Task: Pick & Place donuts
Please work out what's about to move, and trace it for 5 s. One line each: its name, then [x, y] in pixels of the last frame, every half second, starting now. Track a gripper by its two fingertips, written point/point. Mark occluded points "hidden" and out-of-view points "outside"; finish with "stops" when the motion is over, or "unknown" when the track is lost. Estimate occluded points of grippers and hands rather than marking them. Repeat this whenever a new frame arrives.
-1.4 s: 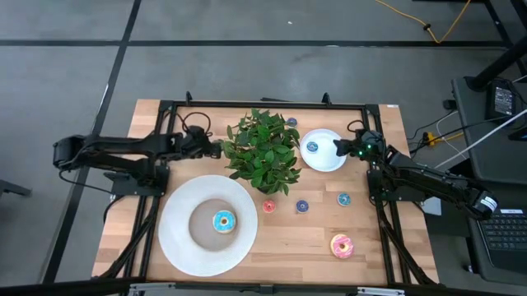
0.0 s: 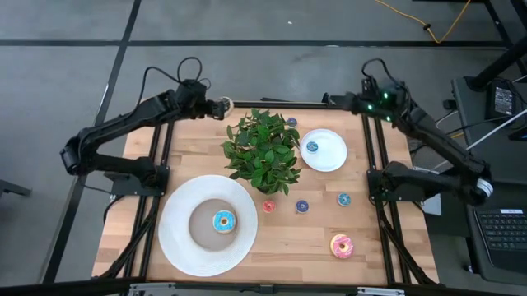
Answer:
chocolate frosted donut: [225, 107] [230, 97] [234, 87] [238, 82] [242, 84] [250, 85] [255, 84] [256, 83] [256, 84] [256, 85] [268, 88]
robot's left gripper: [218, 105]/[218, 105] [226, 88]/[226, 88] [229, 78]/[230, 78] [231, 78]/[231, 79] [233, 79]/[234, 79] [245, 84]/[245, 84] [249, 80]/[250, 80] [250, 79]/[250, 79] [249, 79]/[250, 79] [246, 78]/[252, 81] [230, 71]/[238, 75]
robot's right gripper: [330, 96]/[335, 98] [312, 71]/[318, 73] [290, 60]/[296, 62] [271, 73]/[276, 75] [258, 76]/[265, 79] [256, 77]/[263, 80] [256, 78]/[263, 82] [257, 80]/[263, 82] [259, 82]/[261, 82] [260, 82]/[260, 83] [266, 82]/[267, 82]

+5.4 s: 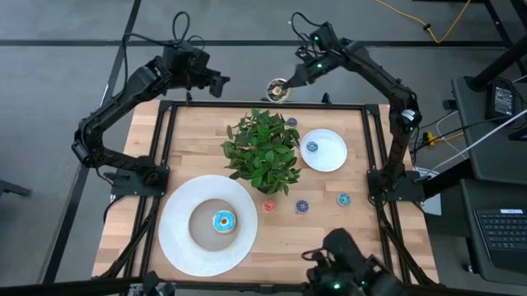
chocolate frosted donut: [278, 90] [290, 98] [302, 105] [312, 111] [308, 110] [289, 102] [278, 89] [268, 75] [261, 68] [259, 69] [255, 70]
robot's left gripper: [221, 73]/[229, 78] [220, 75]/[228, 79] [220, 74]/[228, 79] [220, 74]/[228, 79] [220, 74]/[228, 79] [221, 75]/[229, 77] [232, 62]/[238, 63] [243, 65]/[246, 68] [247, 67]/[249, 71] stops
robot's right gripper: [284, 86]/[284, 86] [308, 94]/[308, 94] [316, 104]/[316, 103] [316, 107]/[317, 107] [313, 105]/[314, 104] [291, 99]/[291, 99] [276, 74]/[276, 73] [271, 64]/[271, 64] [268, 68]/[267, 67] stops

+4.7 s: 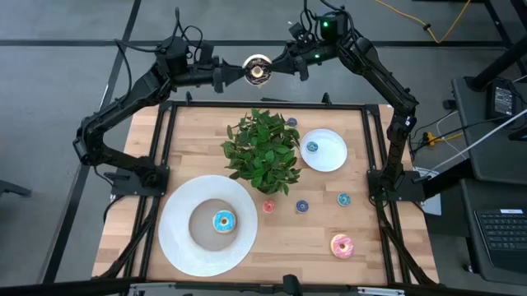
chocolate frosted donut: [258, 70] [252, 70] [247, 71] [245, 75] [242, 80] [238, 88] [227, 108] [217, 126] [212, 139] [209, 153] [210, 168]
robot's left gripper: [248, 68]/[249, 69] [248, 69]/[248, 69] [238, 69]/[238, 69] [235, 70]/[235, 70] [235, 70]/[235, 70] [231, 87]/[231, 87] [221, 107]/[221, 107] [212, 125]/[212, 125] [205, 139]/[205, 139] [206, 149]/[206, 149] [210, 160]/[210, 160]
robot's right gripper: [267, 68]/[266, 67] [273, 69]/[271, 65] [294, 77]/[294, 72] [316, 72]/[322, 67] [346, 94]/[353, 90] [342, 101]/[348, 99] [344, 113]/[350, 111] [349, 122]/[355, 121] stops

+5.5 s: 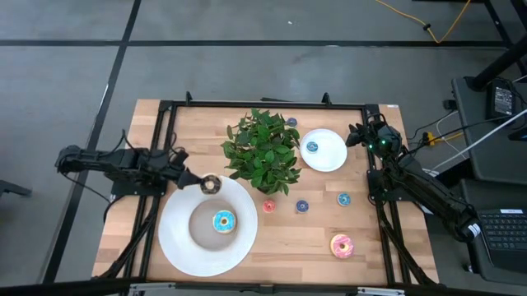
chocolate frosted donut: [210, 184] [201, 207] [201, 220] [203, 230] [206, 235] stops
robot's left gripper: [205, 181]/[205, 181] [197, 202]/[197, 202] [197, 216]/[197, 216] [200, 226]/[200, 226] [203, 233]/[203, 233] [205, 228]/[207, 230] [204, 227]/[208, 230] [206, 224]/[210, 225] [203, 210]/[207, 213] [210, 190]/[214, 193] [213, 160]/[217, 164]

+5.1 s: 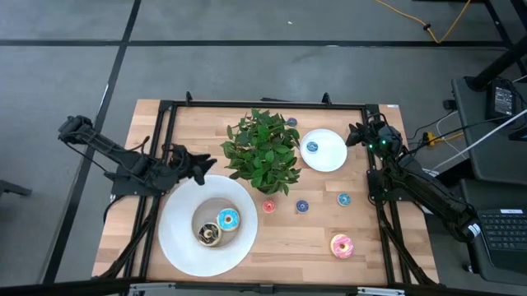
robot's left gripper: [212, 156]/[217, 160] [211, 150]/[217, 153] [219, 162]/[223, 165] [218, 161]/[222, 164] [216, 169]/[219, 173] stops
robot's right gripper: [350, 124]/[356, 123] [343, 125]/[348, 122] [357, 110]/[367, 107] [366, 123]/[376, 125] [350, 138]/[360, 139] [342, 142]/[352, 141] [335, 168]/[345, 165] [339, 202]/[346, 192] [340, 233]/[345, 223] [347, 245]/[352, 235] [343, 244]/[348, 234]

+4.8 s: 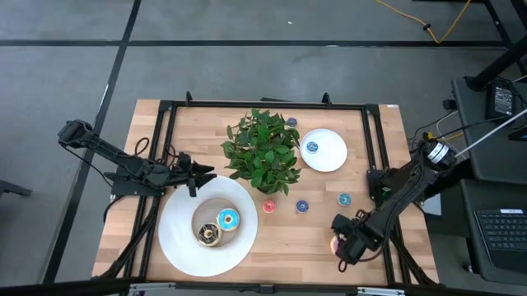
large pink frosted donut: [342, 246] [341, 247] [337, 252] [324, 256] [300, 244] [268, 239] [249, 237] [252, 244] [254, 248] [256, 252] [258, 257]
robot's left gripper: [215, 169]/[217, 175] [215, 169]/[217, 175] [215, 169]/[217, 175] [215, 169]/[217, 175] [215, 169]/[217, 174] [217, 176]/[215, 179] [212, 174]/[206, 180] [220, 194]/[217, 203] [230, 218]/[228, 225] [238, 235]/[239, 239] [246, 248]/[247, 253]
robot's right gripper: [344, 244]/[350, 234] [343, 244]/[347, 237] [341, 250]/[341, 249] [328, 256]/[329, 255] [305, 241]/[306, 240] [272, 238]/[272, 238] [253, 233]/[254, 232] [256, 240]/[257, 239] [257, 244]/[258, 242] [259, 248]/[260, 246] [262, 252]/[262, 250]

